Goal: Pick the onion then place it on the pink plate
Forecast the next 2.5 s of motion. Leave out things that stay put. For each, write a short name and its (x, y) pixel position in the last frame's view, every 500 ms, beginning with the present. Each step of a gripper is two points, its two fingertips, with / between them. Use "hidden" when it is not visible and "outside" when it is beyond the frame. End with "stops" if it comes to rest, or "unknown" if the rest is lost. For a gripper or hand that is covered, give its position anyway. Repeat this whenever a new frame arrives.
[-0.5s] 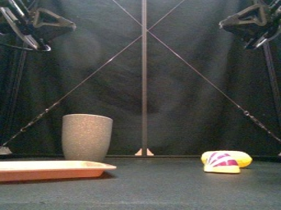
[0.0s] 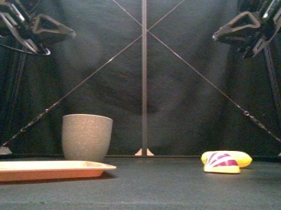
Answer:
left gripper: (75, 34)/(74, 36) (77, 39)/(76, 41) (76, 53)/(74, 54) (75, 58)/(73, 60) (75, 60)/(74, 62) (75, 61)/(73, 63)
right gripper: (214, 36)/(215, 39) (209, 42)/(204, 70) (221, 95)/(225, 126) (214, 116)/(218, 139) (231, 122)/(237, 135) (224, 144)/(235, 153)

